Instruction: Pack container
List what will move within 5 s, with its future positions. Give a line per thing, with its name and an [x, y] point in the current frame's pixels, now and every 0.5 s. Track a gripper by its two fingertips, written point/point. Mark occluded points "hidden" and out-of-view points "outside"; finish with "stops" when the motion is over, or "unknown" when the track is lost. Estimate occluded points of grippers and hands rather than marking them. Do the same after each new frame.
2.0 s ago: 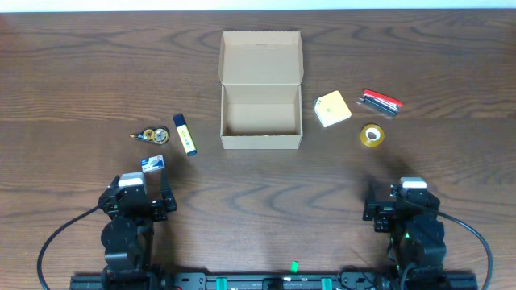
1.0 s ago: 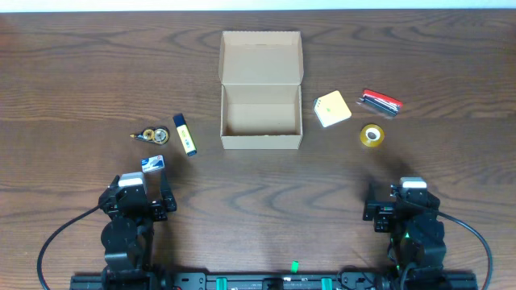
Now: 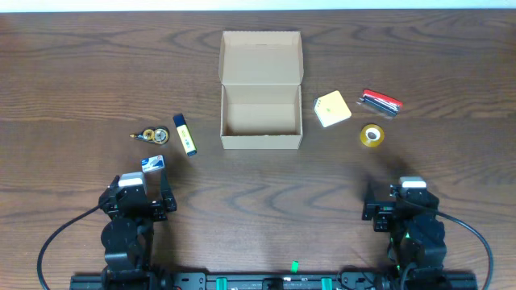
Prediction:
yellow notepad: [332, 109] [332, 109] [332, 109] [332, 109] [332, 109] [332, 109] [332, 109] [333, 109] [334, 110] [339, 97] [297, 58]
robot's right gripper: [371, 185]/[414, 184] [346, 184]/[379, 184] [335, 180]/[358, 167] [326, 130]/[360, 122] [328, 101]/[364, 90] [323, 115]/[356, 100] [319, 114]/[350, 99] [316, 118]/[346, 103] [319, 115]/[341, 104] [324, 104]/[349, 94] [286, 69]/[315, 54]

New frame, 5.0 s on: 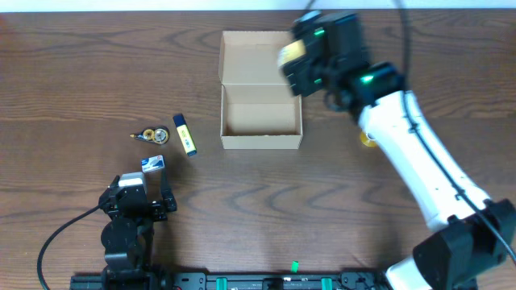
yellow notepad: [297, 58] [240, 118] [240, 120] [240, 122] [240, 124] [245, 122] [251, 118] [250, 117] [250, 116] [244, 122] [244, 123]
robot's right gripper: [286, 69]/[315, 54] [234, 127]/[249, 101] [241, 131]/[247, 101] [241, 130]/[246, 100] [241, 132]/[245, 102] [245, 130]/[247, 100] [250, 128]/[252, 98] [255, 131]/[258, 101] [249, 126]/[251, 98] [245, 134]/[246, 106] [245, 136]/[245, 104]

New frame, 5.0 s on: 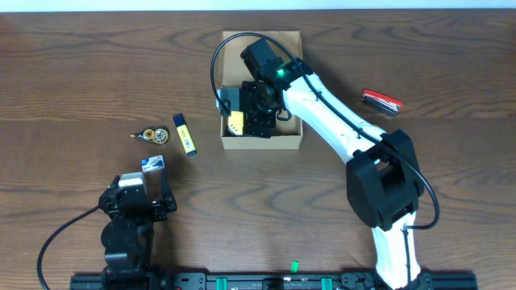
red and black stapler: [381, 102] [381, 102] [381, 102] [381, 102] [381, 102] [381, 102] [381, 102] [381, 104] [380, 99] [361, 67] [276, 72]
robot's right gripper: [245, 136]/[245, 104] [242, 133]/[243, 97] [273, 111]/[283, 72] [353, 80]/[379, 47] [371, 105]/[397, 79] [374, 109]/[398, 86] [378, 110]/[397, 92] [379, 111]/[386, 104] [378, 115]/[384, 109] [366, 64]/[372, 57] [272, 76]/[275, 67]

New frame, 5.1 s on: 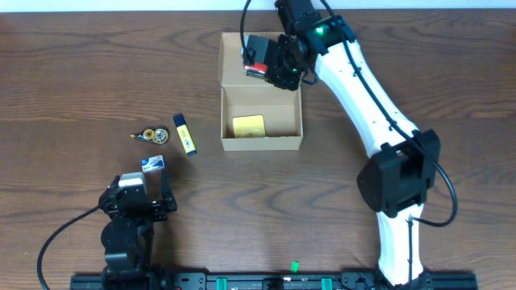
yellow notepad: [249, 127] [249, 127] [249, 127] [249, 126] [249, 126] [249, 126] [249, 126] [249, 126] [249, 126] [252, 131] [254, 138]
red and black stapler: [264, 72] [255, 91] [249, 101] [246, 103] [246, 105] [247, 107] [248, 107] [248, 107] [248, 107] [249, 113] [251, 120]
robot's right gripper: [269, 78]/[271, 69] [260, 101]/[261, 92] [253, 106]/[253, 97] [249, 109]/[249, 101] [248, 113]/[248, 98] [250, 109]/[250, 98] [265, 101]/[272, 87] [305, 104]/[318, 98] [293, 111]/[303, 107] [300, 122]/[300, 122] [307, 127]/[307, 127]

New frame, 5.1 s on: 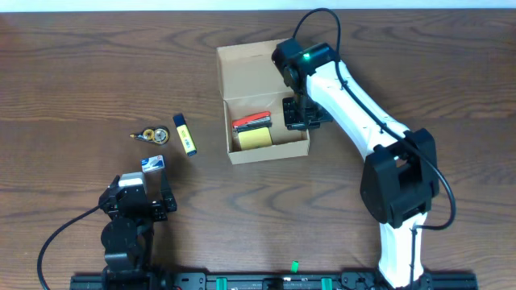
robot's right gripper: [307, 128]/[307, 128] [305, 131]/[310, 131] [296, 125]/[321, 125] [313, 104]/[359, 107] [352, 141]/[393, 151] [366, 130]/[401, 145] [358, 129]/[390, 138] [357, 131]/[387, 139] [361, 129]/[388, 135] [355, 134]/[380, 137] [357, 135]/[377, 138]

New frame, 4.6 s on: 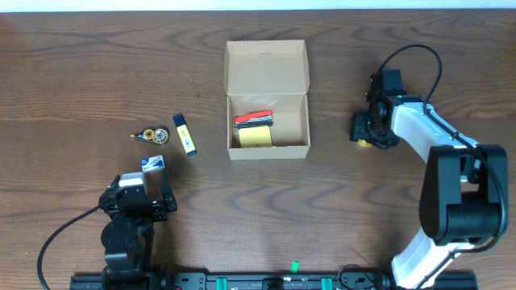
yellow tape roll: [367, 135] [367, 137] [354, 89] hidden hidden hidden [284, 129] [286, 124] [288, 120] [289, 119] [290, 123]
robot's right gripper: [356, 134]/[379, 138] [358, 136]/[377, 139] [341, 87]/[362, 87] [272, 84]/[293, 76] [266, 99]/[289, 99] [267, 126]/[289, 129] [277, 128]/[298, 132] [277, 123]/[297, 125] [283, 114]/[303, 116] [283, 111]/[303, 114] [277, 110]/[306, 114]

